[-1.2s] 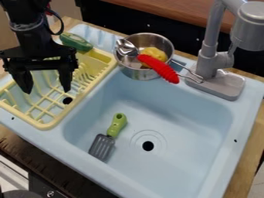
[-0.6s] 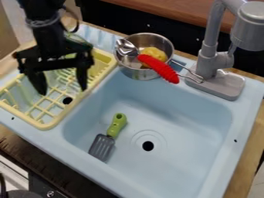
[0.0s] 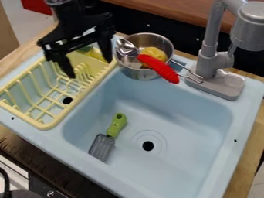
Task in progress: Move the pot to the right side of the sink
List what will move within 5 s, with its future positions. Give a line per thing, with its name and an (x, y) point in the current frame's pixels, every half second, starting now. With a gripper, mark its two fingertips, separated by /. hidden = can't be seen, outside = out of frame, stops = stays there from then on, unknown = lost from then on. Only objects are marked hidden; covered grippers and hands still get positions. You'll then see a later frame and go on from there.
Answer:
steel pot with wire handle: (146, 57) (146, 57) (146, 57) (146, 57) (146, 59) (144, 64) (145, 84) (149, 113) (145, 126) (143, 130) (140, 134)
spoon with red handle: (149, 62) (149, 62) (149, 62) (149, 62) (149, 66) (147, 72) (147, 94) (153, 125) (154, 135) (156, 136) (158, 136)
yellow toy potato: (153, 57) (153, 57) (153, 57) (153, 57) (154, 59) (153, 64) (155, 83) (161, 112) (157, 120) (153, 121) (148, 122)
grey spatula with green handle: (108, 138) (108, 138) (108, 138) (108, 138) (108, 138) (108, 138) (108, 138) (108, 138) (106, 138) (103, 137) (100, 137)
black robot gripper: (73, 78)/(109, 62) (95, 81)/(124, 61) (104, 87)/(131, 66) (111, 89)/(133, 69) (117, 86)/(131, 73) (121, 84)/(128, 78) (118, 101)/(125, 95) (120, 128)/(127, 122) (118, 144)/(125, 137) (115, 145)/(121, 137) (112, 145)/(117, 138)

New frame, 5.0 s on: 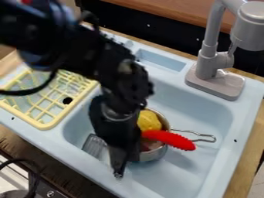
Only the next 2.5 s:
black robot gripper: (112, 145)/(117, 138) (110, 152)/(125, 135) (110, 152)/(132, 127) (106, 137)/(135, 112) (83, 107)/(122, 100) (78, 85)/(117, 91)

